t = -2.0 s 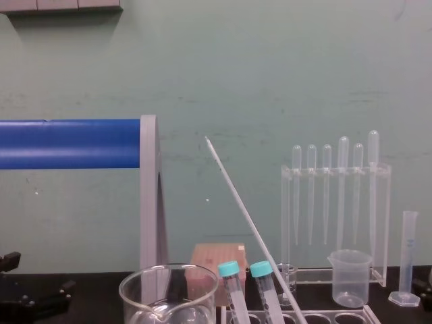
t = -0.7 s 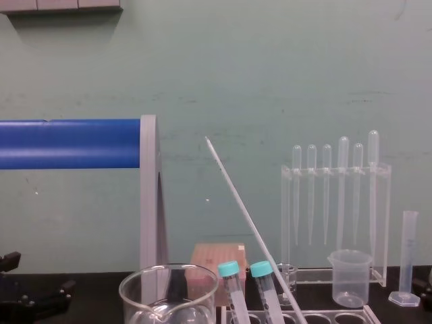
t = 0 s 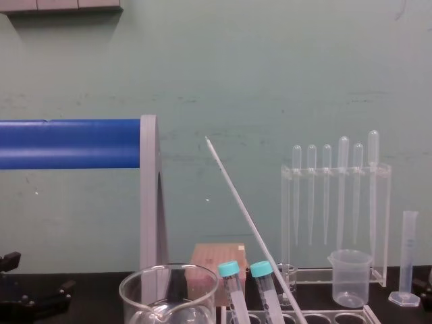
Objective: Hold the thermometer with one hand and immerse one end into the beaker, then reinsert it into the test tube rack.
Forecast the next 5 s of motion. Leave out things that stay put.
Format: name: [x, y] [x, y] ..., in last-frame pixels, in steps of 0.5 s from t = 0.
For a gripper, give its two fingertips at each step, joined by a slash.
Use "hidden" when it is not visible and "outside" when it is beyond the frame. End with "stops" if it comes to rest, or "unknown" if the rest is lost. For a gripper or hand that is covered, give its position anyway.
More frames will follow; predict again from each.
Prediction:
white glass thermometer: [268, 254] [268, 254] [268, 254] [268, 254] [268, 254] [268, 254] [268, 254] [267, 252] [266, 247] [276, 163] [234, 10]
right gripper: [414, 285]/[431, 275] [417, 278]/[431, 271] [335, 232]/[362, 223] [254, 186]/[292, 174] [211, 216]/[252, 200] [208, 214]/[250, 198] [214, 211]/[243, 200] [223, 206]/[239, 199] [230, 197]/[238, 193] [248, 97]/[256, 94] outside

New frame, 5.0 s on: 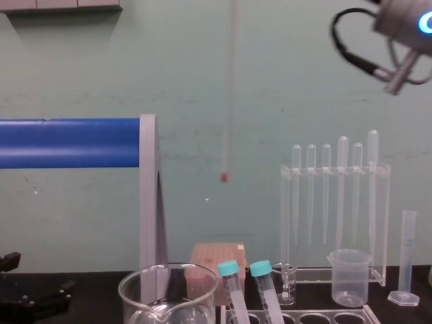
white glass thermometer: [234, 10] [195, 91] [163, 167] [163, 209] [165, 212] [167, 213] [166, 213] [165, 215] [165, 218] [165, 221] [165, 223]
right gripper: outside outside [145, 110]/[155, 107] [144, 157]/[153, 153] [145, 160]/[155, 156] [146, 161]/[156, 157] [146, 160]/[155, 156] [145, 163]/[154, 159] [145, 167]/[154, 163] [145, 171]/[154, 167] [144, 172]/[154, 168]

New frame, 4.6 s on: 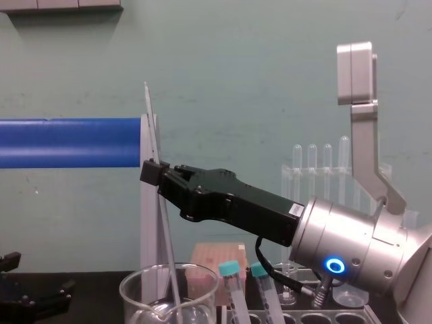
white glass thermometer: [165, 222] [165, 223] [165, 223] [165, 224] [165, 225] [165, 226] [165, 225] [166, 223] [188, 82] [229, 113] [271, 143]
right gripper: [144, 171]/[154, 167] [144, 172]/[154, 168] [144, 173]/[153, 169] [144, 174]/[153, 170] [144, 176]/[154, 171] [144, 177]/[154, 173] [144, 176]/[154, 171] [145, 172]/[155, 168] [174, 15]/[183, 11] [214, 49]/[223, 45] [254, 82]/[263, 79]

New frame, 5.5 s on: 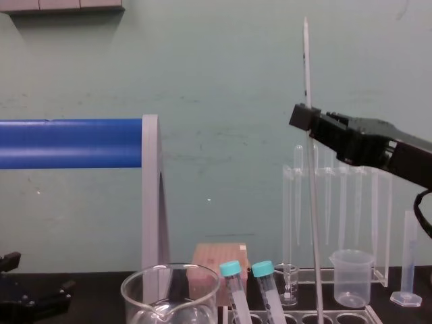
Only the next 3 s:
white glass thermometer: [313, 173] [306, 210] [302, 234] [289, 243] [269, 254] stops
right gripper: [294, 116]/[303, 113] [284, 156]/[293, 152] [277, 181]/[286, 176] [272, 183]/[285, 176] [263, 185]/[288, 172] [334, 219]/[365, 215] [394, 263]/[403, 260]

